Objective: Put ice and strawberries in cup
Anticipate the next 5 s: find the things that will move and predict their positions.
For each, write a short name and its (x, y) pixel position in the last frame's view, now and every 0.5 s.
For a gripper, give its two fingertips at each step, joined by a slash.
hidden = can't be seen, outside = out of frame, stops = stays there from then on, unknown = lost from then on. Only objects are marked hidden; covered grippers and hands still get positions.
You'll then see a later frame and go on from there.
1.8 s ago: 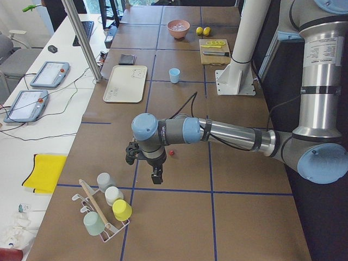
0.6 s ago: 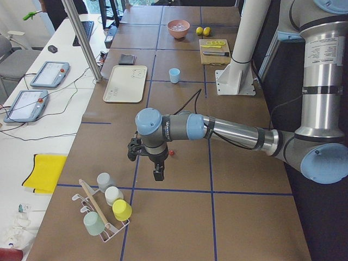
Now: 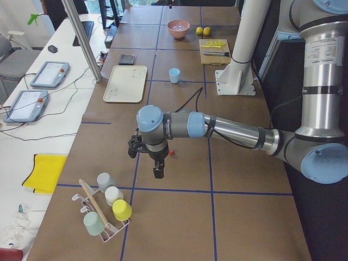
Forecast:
clear ice cube: (180, 26) (180, 26) (180, 26) (180, 26) (180, 26) (180, 26) (180, 26) (179, 24) (177, 21) (175, 18) (173, 24)
robot's right gripper: (173, 10)/(173, 6) (179, 16)/(178, 12) (182, 21)/(180, 17) (183, 23)/(181, 20) (182, 25)/(181, 21) (181, 26)/(180, 22) (181, 26)/(180, 23) (181, 26)/(180, 23) (181, 26)/(180, 24) (178, 20)/(178, 19) (171, 23)/(171, 22)

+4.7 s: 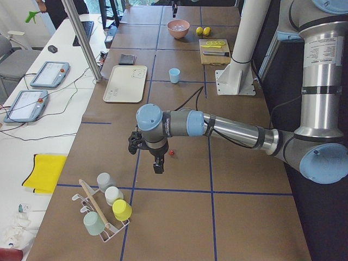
clear ice cube: (174, 16) (173, 29) (171, 42) (170, 55) (171, 61) (172, 66) (173, 70) hidden hidden hidden hidden
robot's right gripper: (175, 18)/(175, 17) (170, 30)/(170, 29) (169, 52)/(170, 51) (172, 67)/(173, 65) (175, 70)/(175, 68) (173, 71)/(174, 69) (172, 70)/(174, 66) (165, 49)/(168, 46) (171, 28)/(172, 26) (176, 23)/(176, 20) (177, 25)/(178, 22)

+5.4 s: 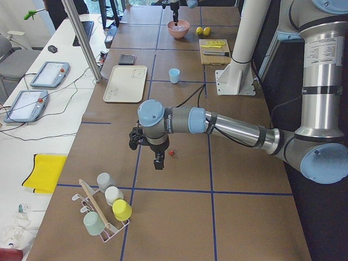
clear ice cube: (179, 29) (179, 29) (179, 29) (179, 29) (179, 29) (178, 27) (177, 25) (175, 29) (171, 43) (170, 54) (172, 63)
robot's right gripper: (177, 26)/(178, 23) (178, 28)/(179, 25) (179, 30)/(180, 26) (180, 30)/(180, 27) (180, 30)/(181, 27) (181, 30)/(181, 28) (180, 28)/(181, 26) (175, 26)/(175, 25) (170, 41)/(171, 41) (172, 65)/(174, 63) (174, 71)/(175, 69)

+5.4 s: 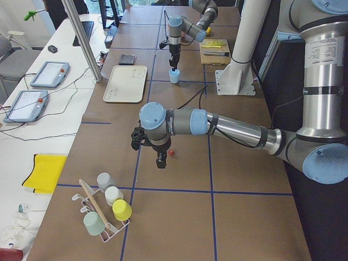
clear ice cube: hidden hidden (177, 28) (177, 28) (177, 28) (177, 28) (177, 28) (177, 28) (175, 26) (174, 26) (173, 40)
robot's right gripper: (173, 72)/(176, 69) (164, 57)/(168, 55) (164, 33)/(167, 31) (173, 24)/(173, 20) (175, 24)/(173, 20) (176, 29)/(173, 25) (177, 30)/(174, 26) (178, 29)/(176, 27) (177, 29)/(176, 28) (174, 25)/(173, 24) (173, 41)/(173, 40)

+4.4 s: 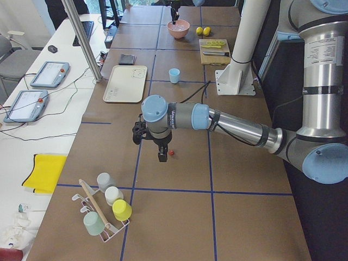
clear ice cube: (174, 24) (173, 38) (174, 52) (176, 67) hidden hidden hidden hidden hidden hidden hidden
robot's left gripper: (165, 158)/(166, 140) (165, 158)/(166, 140) (165, 158)/(166, 140) (165, 158)/(167, 140) (166, 158)/(167, 139) (167, 157)/(169, 139) (166, 160)/(168, 143) (167, 159)/(167, 145) (172, 158)/(172, 144) (173, 158)/(173, 146) (173, 158)/(173, 147)
robot's right gripper: (175, 25)/(174, 24) (173, 38)/(173, 37) (174, 60)/(175, 59) (177, 68)/(177, 67) (176, 69)/(177, 67) (176, 70)/(177, 66) (169, 58)/(171, 55) (160, 31)/(163, 29) (160, 27)/(163, 25) stops

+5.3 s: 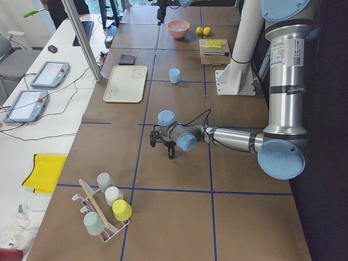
red strawberry: hidden (171, 153) (166, 121) (165, 96) (169, 83) (172, 70) hidden hidden hidden hidden hidden
robot's left gripper: (173, 158)/(173, 148) (172, 155)/(172, 150) (166, 128)/(166, 124) (168, 87)/(167, 83) (170, 71)/(170, 67) (173, 71)/(173, 67) (174, 72)/(174, 68) (171, 76)/(170, 67) (159, 95)/(162, 87) (143, 122)/(150, 113) (146, 154)/(153, 138)
robot's right gripper: (160, 26)/(163, 24) (160, 26)/(163, 24) (159, 25)/(162, 23) (159, 23)/(162, 21) (159, 23)/(162, 21) (159, 23)/(162, 21) (159, 23)/(162, 21) (159, 21)/(162, 19) (161, 13)/(161, 9) (162, 4)/outside outside

